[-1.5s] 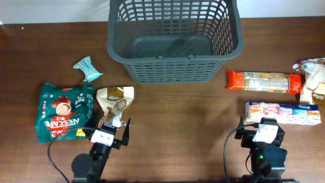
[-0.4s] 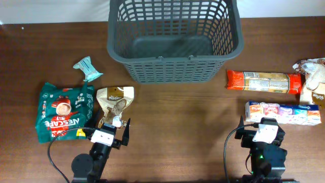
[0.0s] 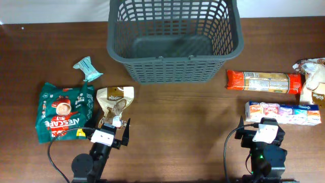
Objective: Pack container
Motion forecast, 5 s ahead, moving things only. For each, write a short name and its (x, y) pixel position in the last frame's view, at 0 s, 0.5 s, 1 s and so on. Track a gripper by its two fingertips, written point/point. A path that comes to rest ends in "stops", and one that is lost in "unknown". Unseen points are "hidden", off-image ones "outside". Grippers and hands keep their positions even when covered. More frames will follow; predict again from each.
green Nescafe coffee bag: (65, 112) (65, 112) (65, 112) (65, 112) (65, 112) (65, 112) (65, 112) (65, 112) (66, 111) (68, 109) (66, 101)
robot's left gripper: (102, 110)/(129, 118) (106, 112)/(131, 119) (106, 116)/(131, 123) (90, 80)/(120, 86) (75, 83)/(105, 85) (53, 95)/(82, 91) (27, 98)/(52, 91) (34, 106)/(54, 100) (43, 112)/(61, 104) (57, 105)/(57, 104) (55, 98)/(55, 98)
robot's right gripper: (242, 117)/(271, 119) (228, 120)/(254, 116) (219, 119)/(242, 110) (240, 78)/(272, 69) (248, 65)/(281, 58) (243, 70)/(273, 63) (243, 74)/(273, 68) (243, 75)/(273, 69) (243, 76)/(273, 70) (243, 78)/(272, 71) (243, 79)/(272, 72)

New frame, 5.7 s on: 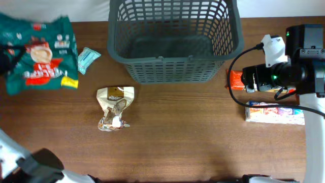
green Nescafe coffee bag: (40, 53) (65, 22) (153, 13) (172, 27) (174, 46) stops
robot's left gripper: (22, 49)/(22, 48) (41, 2)/(41, 2) outside (168, 6)/(170, 7) (158, 4)/(170, 7) (83, 35)/(106, 37) (71, 73)/(91, 71) (100, 103)/(118, 100) (105, 117)/(122, 115) (111, 122)/(121, 121) (117, 121)/(117, 121)
robot's right gripper: (243, 79)/(272, 72) (243, 79)/(272, 72) (242, 86)/(272, 79) (243, 92)/(272, 86) (243, 92)/(272, 86) (242, 92)/(272, 86) (243, 92)/(272, 86) (243, 93)/(272, 87) (243, 94)/(272, 88) (241, 94)/(270, 88) (240, 99)/(268, 93)

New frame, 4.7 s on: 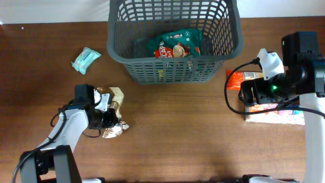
beige and brown pouch: (111, 111) (114, 112) (75, 72) (111, 24) (156, 16) (165, 30) (165, 34) stops
robot's left gripper: (114, 121)/(117, 121) (119, 122)/(119, 122) (84, 86)/(84, 86) (111, 25)/(111, 25) (164, 16)/(164, 16) (160, 29)/(173, 31) (113, 13)/(133, 16) (52, 42)/(73, 39) (71, 51)/(90, 54) (75, 51)/(90, 57) (84, 64)/(93, 67)
robot's right gripper: (240, 96)/(269, 91) (240, 101)/(268, 95) (240, 101)/(268, 95) (240, 101)/(268, 95) (240, 102)/(269, 97) (240, 102)/(269, 97) (240, 102)/(269, 97) (240, 102)/(269, 97) (240, 102)/(269, 97) (237, 100)/(266, 99) (236, 100)/(264, 99)

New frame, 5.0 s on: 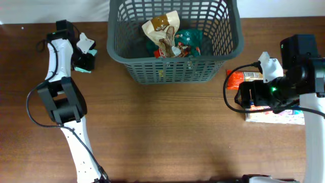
small light teal packet: (86, 60) (86, 42) (99, 23) (139, 15) (162, 28) (151, 47) (149, 55) stops
robot's left gripper: (84, 64)/(93, 67) (95, 63)/(96, 63) outside (156, 18)/(157, 20) (158, 30)/(159, 31) (139, 30)/(161, 41) (100, 9)/(135, 24) (19, 40)/(67, 44) (28, 76)/(65, 72) (37, 76)/(71, 74) (37, 77)/(71, 74)
robot's right gripper: (236, 100)/(264, 99) (234, 100)/(261, 99) (232, 99)/(259, 99) (232, 99)/(259, 99) (232, 99)/(259, 99) (232, 99)/(259, 98) (232, 86)/(259, 85) (256, 81)/(292, 79) (271, 76)/(311, 80) (280, 64)/(313, 82) (276, 64)/(293, 86)

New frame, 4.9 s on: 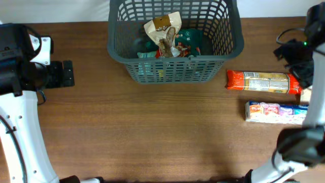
beige and brown pouch: (165, 35) (165, 35) (165, 35) (165, 35) (165, 35) (165, 35) (155, 37) (144, 39) stops
long orange spaghetti pack: (264, 82) (264, 82) (264, 82) (265, 81) (272, 64) (259, 23) (220, 38) (182, 53) stops
robot's right gripper: (280, 61)/(298, 84) (267, 68)/(280, 87) (258, 73)/(270, 91) (256, 79)/(259, 86) (263, 61)/(266, 65) outside/(262, 1) (202, 14)/(210, 8) (202, 18)/(210, 14) (284, 22)/(295, 31) (319, 49)/outside (304, 68)/(319, 75)

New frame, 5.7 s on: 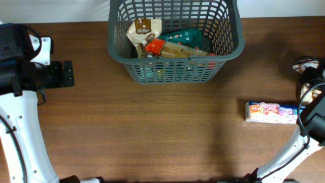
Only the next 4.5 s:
beige and brown pouch: (314, 81) (310, 78) (302, 71) (310, 39) (292, 8) (237, 3) (194, 14) (187, 28) (181, 40) (181, 40)
robot's right gripper: (305, 82)/(322, 89) (311, 86)/(311, 86) (296, 76)/(296, 76) (309, 34)/(309, 34) outside outside outside (180, 22)/(188, 19) (198, 13)/(211, 9) (270, 7)/(290, 9)

